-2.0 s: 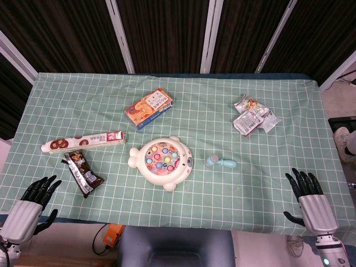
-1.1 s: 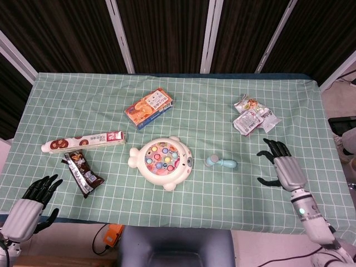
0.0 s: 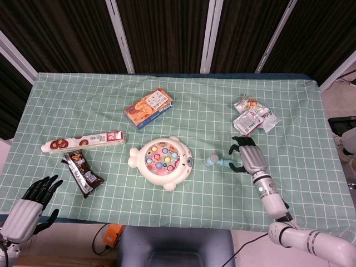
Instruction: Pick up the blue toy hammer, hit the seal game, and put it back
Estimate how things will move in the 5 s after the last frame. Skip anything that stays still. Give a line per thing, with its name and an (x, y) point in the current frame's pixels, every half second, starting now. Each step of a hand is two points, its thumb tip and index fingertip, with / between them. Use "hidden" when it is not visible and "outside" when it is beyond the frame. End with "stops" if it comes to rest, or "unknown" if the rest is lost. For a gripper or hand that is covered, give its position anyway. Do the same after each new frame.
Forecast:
right robot hand: (229, 164)/(230, 154) (224, 164)/(224, 157) (221, 164)/(221, 158) (219, 164)/(219, 158) (218, 164)/(219, 159) stops

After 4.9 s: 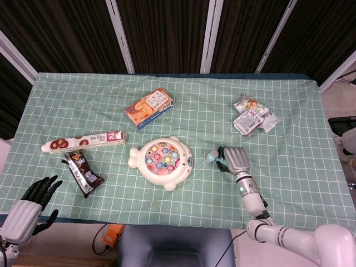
blue toy hammer: (220, 159) (215, 158) (196, 157) (164, 162) (165, 159) (165, 160) (169, 158) (172, 157) (176, 153) (181, 152) (186, 150)
right robot hand: (217, 162)/(220, 157) (213, 161)/(215, 156) (195, 161)/(196, 155) (162, 166)/(162, 159) (165, 164)/(164, 156) (165, 165)/(164, 157) (167, 162)/(167, 154) (170, 161)/(170, 153) (175, 157)/(174, 149) (178, 156)/(178, 147) (184, 154)/(184, 146)

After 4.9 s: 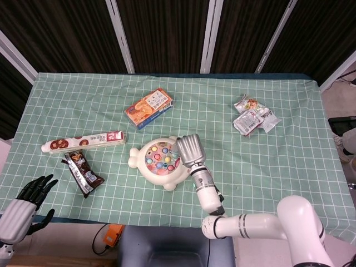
blue toy hammer: (182, 151) (202, 147) (223, 155) (236, 160) (237, 160) (238, 160) (240, 161) (241, 161) (243, 161) stops
right robot hand: (180, 155)/(180, 146) (200, 150)/(200, 142) (221, 158)/(222, 151) (233, 162)/(235, 156) (234, 163)/(235, 156) (235, 163)/(236, 156) (236, 165)/(237, 157) (238, 165)/(239, 157) (240, 164)/(240, 157) stops

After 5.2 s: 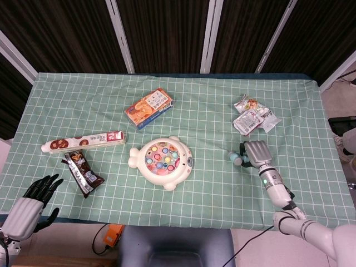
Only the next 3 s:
right robot hand: (242, 162)/(242, 155) (243, 161)/(243, 152) (241, 159)/(243, 150) (242, 156)/(243, 148) (242, 155)/(244, 147) (244, 154)/(246, 146) (255, 163)/(254, 137)

